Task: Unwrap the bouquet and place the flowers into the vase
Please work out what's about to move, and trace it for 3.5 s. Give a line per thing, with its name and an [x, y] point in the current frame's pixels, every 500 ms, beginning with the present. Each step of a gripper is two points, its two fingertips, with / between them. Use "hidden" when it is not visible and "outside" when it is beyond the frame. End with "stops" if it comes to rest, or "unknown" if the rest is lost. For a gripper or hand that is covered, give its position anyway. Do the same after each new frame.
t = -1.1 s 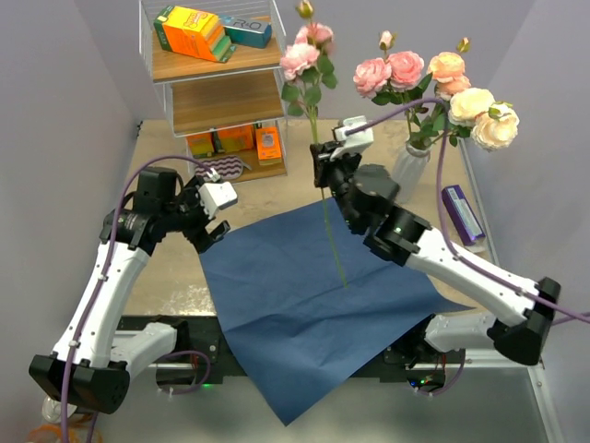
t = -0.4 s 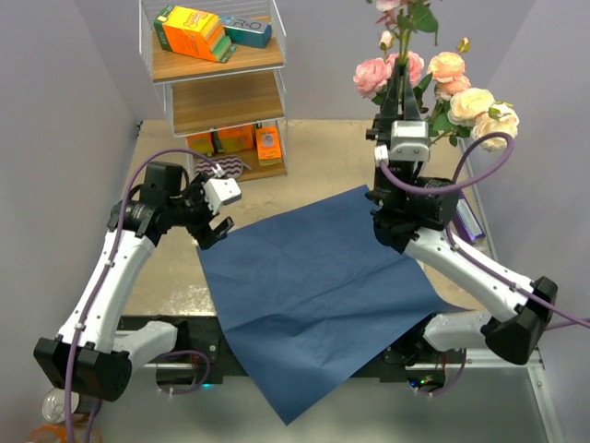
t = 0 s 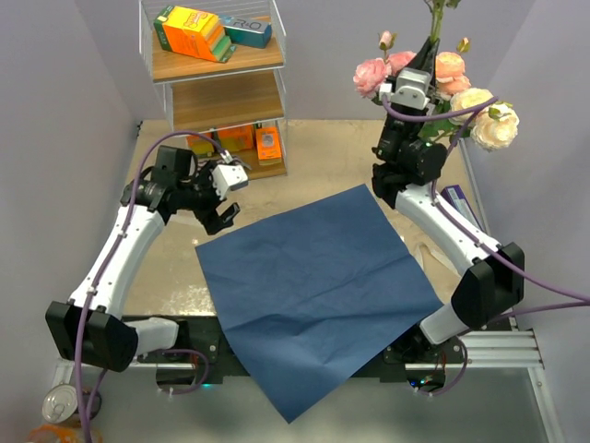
pink rose stem with leaves: [436, 22] [468, 15] [459, 27] [474, 34] [467, 58] [451, 80] [445, 91] [445, 91]
robot's left gripper: [219, 195]/[233, 223] [223, 192]/[236, 220] [224, 188]/[237, 216] [224, 185]/[237, 213] [220, 182]/[234, 212] [223, 182]/[240, 211] [220, 177]/[239, 206] [217, 182]/[238, 210]
robot's right gripper: [434, 36]/[434, 36] [466, 16]/[467, 16] [453, 41]/[454, 41] [478, 52]/[481, 54] [438, 66]/[467, 77] [420, 77]/[466, 87] [398, 129]/[445, 129] [387, 174]/[429, 171]

